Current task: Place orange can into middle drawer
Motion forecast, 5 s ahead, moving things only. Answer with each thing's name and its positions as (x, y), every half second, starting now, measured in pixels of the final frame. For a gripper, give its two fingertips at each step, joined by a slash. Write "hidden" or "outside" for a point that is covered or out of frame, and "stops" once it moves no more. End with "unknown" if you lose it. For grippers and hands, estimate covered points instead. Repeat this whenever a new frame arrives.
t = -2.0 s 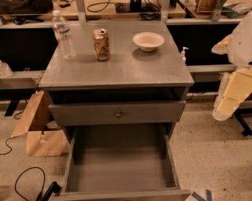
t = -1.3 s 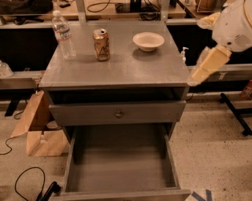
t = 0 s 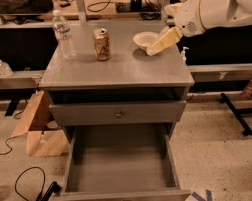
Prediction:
orange soda can: (102, 45) (102, 45) (102, 45) (102, 45) (102, 45) (100, 46) (98, 47) (98, 49) (98, 58) (100, 70) (95, 98)
robot gripper: (149, 53)/(165, 8) (127, 45)/(146, 8) (109, 43)/(130, 13) (99, 47)/(120, 20) (91, 48)/(110, 25) (87, 47)/(101, 30) (87, 46)/(96, 33) (88, 46)/(96, 34) (88, 56)/(96, 42) (88, 69)/(97, 53) (82, 99)/(93, 80)

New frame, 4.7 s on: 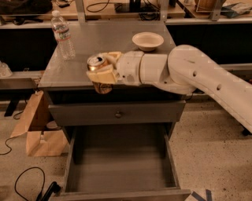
orange soda can: (100, 75) (95, 98) (100, 109) (105, 124) (109, 135) (109, 144) (101, 152) (95, 157) (94, 158) (94, 158) (106, 162)
robot gripper: (88, 74)/(98, 56) (82, 99)/(93, 80) (88, 110)/(98, 92) (96, 125)/(105, 109) (101, 137)/(108, 121) (102, 147)/(107, 132) (94, 155)/(100, 140) (88, 160)/(94, 145) (87, 160)/(93, 145) (86, 161)/(92, 144) (86, 167)/(94, 140)

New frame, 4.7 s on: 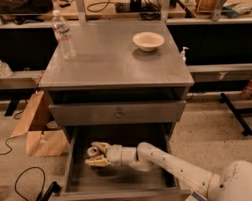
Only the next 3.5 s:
orange soda can: (94, 159) (112, 163) (115, 169) (109, 176) (104, 181) stops
robot gripper: (86, 162)/(92, 144) (87, 170)/(96, 139) (90, 180)/(97, 145) (93, 193)/(99, 158) (92, 198)/(101, 162) (96, 194)/(105, 156) (113, 188)/(121, 145) (141, 181)/(144, 129)

